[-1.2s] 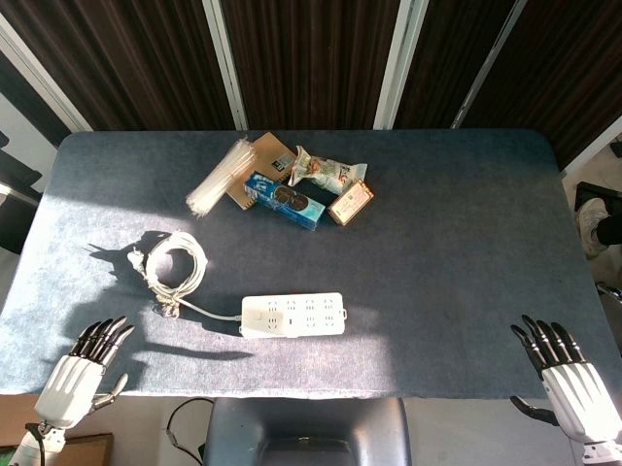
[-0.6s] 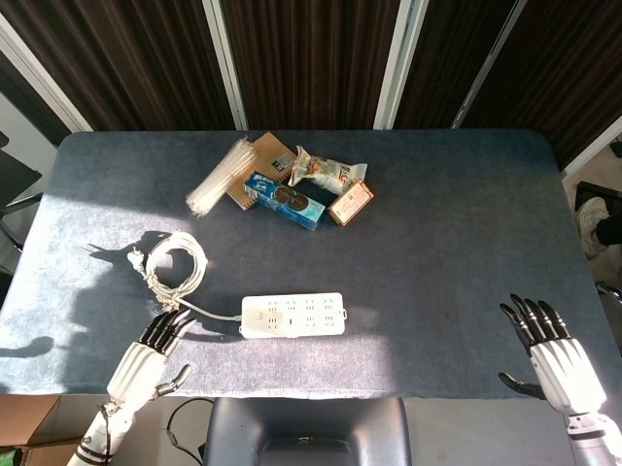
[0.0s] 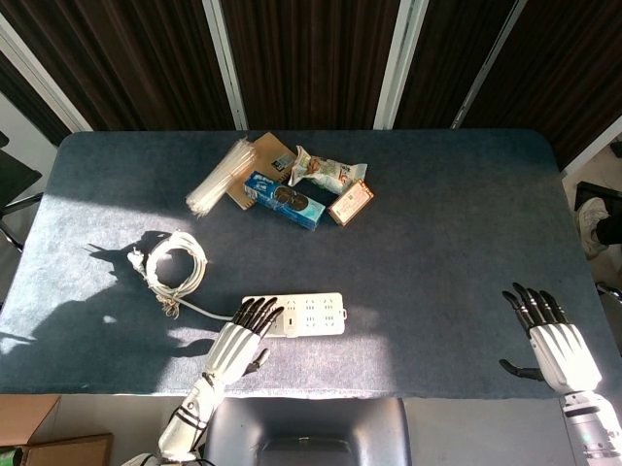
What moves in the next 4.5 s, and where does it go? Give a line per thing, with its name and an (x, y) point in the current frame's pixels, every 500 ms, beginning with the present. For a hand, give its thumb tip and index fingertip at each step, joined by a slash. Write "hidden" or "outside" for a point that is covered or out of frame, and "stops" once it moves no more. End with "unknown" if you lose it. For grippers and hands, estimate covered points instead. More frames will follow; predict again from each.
white USB charger: (291, 323) (293, 321) (294, 320) (296, 323) (298, 325) (296, 324) (295, 322) (252, 321) (178, 328) (163, 317)
left robot hand: (267, 350)/(284, 308) (286, 340)/(302, 296) (295, 335)/(308, 294) (298, 338)/(309, 304) (301, 340)/(311, 306) (299, 339)/(311, 304) (297, 337)/(309, 301) (253, 336)/(261, 300) (182, 345)/(184, 306) (170, 341)/(170, 296)
right robot hand: (501, 361)/(502, 292) (504, 364)/(507, 294) (501, 366)/(502, 297) (466, 360)/(454, 303) (402, 341)/(375, 311) (380, 345)/(349, 315) (366, 350)/(333, 319) (387, 342)/(356, 309) (426, 330)/(401, 291) (443, 337)/(421, 297)

